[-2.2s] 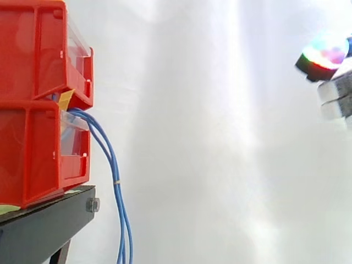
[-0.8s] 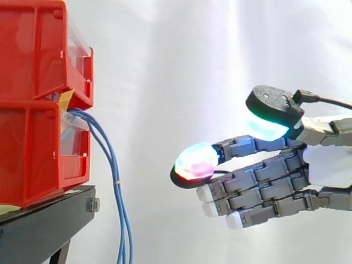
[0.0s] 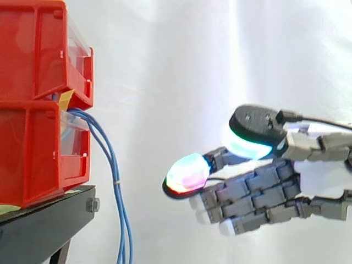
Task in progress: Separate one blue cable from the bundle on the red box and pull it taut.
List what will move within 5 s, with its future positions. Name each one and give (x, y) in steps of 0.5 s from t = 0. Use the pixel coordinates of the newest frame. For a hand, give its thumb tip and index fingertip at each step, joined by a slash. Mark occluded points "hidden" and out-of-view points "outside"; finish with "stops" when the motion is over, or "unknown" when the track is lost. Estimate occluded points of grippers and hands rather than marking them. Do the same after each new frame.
blue cable bundle: (115, 173) (115, 173) (115, 173) (115, 173) (115, 173) (115, 173) (116, 173) (118, 172) (123, 171) (127, 170) (129, 169)
five-fingered robot hand: (230, 140)/(172, 179) (205, 161)/(153, 200) (181, 181)/(135, 221) (162, 181)/(121, 222) (153, 184)/(112, 224) (145, 214)/(102, 250) (129, 198)/(86, 238) (119, 178)/(78, 221) (122, 178)/(89, 216) (126, 177)/(98, 213) (128, 174)/(103, 210)

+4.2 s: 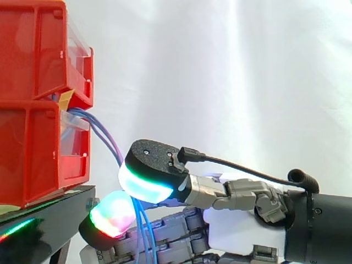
blue cable bundle: (125, 170) (128, 170) (130, 169) (135, 167) (148, 160) (161, 154) (168, 151) (171, 150) (174, 149) stops
five-fingered robot hand: (125, 179)/(96, 215) (127, 176)/(100, 212) (129, 172)/(104, 209) (132, 166)/(111, 203) (142, 148)/(124, 182) (152, 129)/(138, 162) (156, 123)/(143, 152) (158, 125)/(144, 149) (159, 127)/(145, 145) (161, 132)/(145, 146) (161, 130)/(146, 145)

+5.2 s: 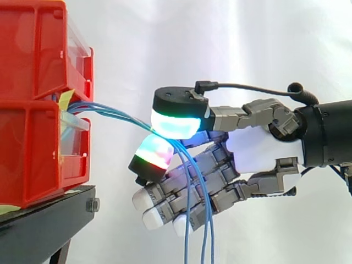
blue cable bundle: (175, 148) (178, 146) (180, 145) (185, 145) (185, 146) (180, 147) (175, 148) stops
five-fingered robot hand: (160, 127)/(146, 144) (160, 121)/(150, 141) (161, 117)/(154, 138) (161, 118)/(157, 137) (161, 124)/(156, 140) (163, 124)/(153, 141) (164, 124)/(149, 142) (164, 125)/(148, 142) (163, 126)/(149, 141) (162, 128)/(149, 140) (160, 126)/(147, 140)

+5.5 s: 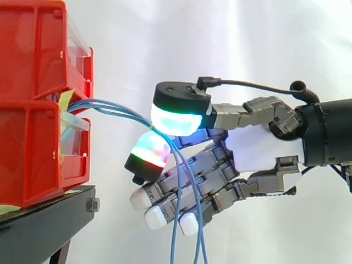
blue cable bundle: (171, 145) (179, 146) (179, 146) (180, 147) (181, 148) (173, 148) (176, 150) (171, 150) (162, 156) (124, 169) (118, 170)
five-fingered robot hand: (159, 123)/(143, 139) (160, 121)/(149, 139) (161, 122)/(154, 140) (162, 124)/(155, 141) (163, 126)/(156, 141) (161, 128)/(152, 144) (161, 128)/(151, 145) (161, 130)/(152, 147) (167, 139)/(162, 153) (168, 137)/(154, 159) (177, 181)/(147, 213)

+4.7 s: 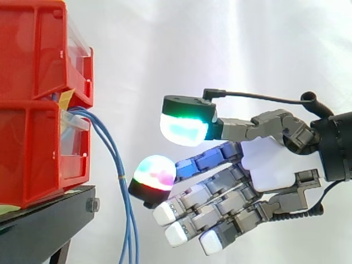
blue cable bundle: (120, 169) (116, 170) (120, 169) (113, 169) (116, 170) (117, 170) (118, 171) (122, 170) (149, 162) (166, 143) (161, 146)
five-fingered robot hand: (168, 133)/(146, 162) (184, 213)/(148, 247) (162, 151)/(107, 196) (158, 117)/(97, 164) (158, 142)/(100, 192) (156, 164)/(98, 213) (149, 172)/(90, 220) (142, 163)/(86, 210) (147, 157)/(119, 178) (151, 116)/(127, 136) (154, 108)/(123, 143)

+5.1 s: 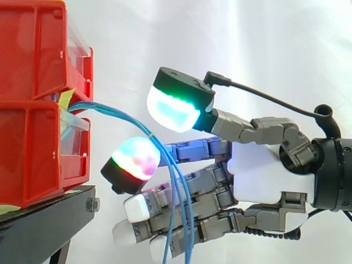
blue cable bundle: (159, 147) (151, 163) (154, 158) (164, 141) (169, 141) (174, 143) (172, 148) (169, 145) stops
five-fingered robot hand: (154, 109)/(122, 147) (155, 170)/(125, 178) (153, 135)/(125, 168) (151, 120)/(128, 137) (155, 119)/(130, 131) (159, 107)/(135, 135) (161, 132)/(135, 140) (164, 136)/(133, 138) (162, 133)/(132, 139) (161, 129)/(131, 140) (162, 122)/(131, 138)

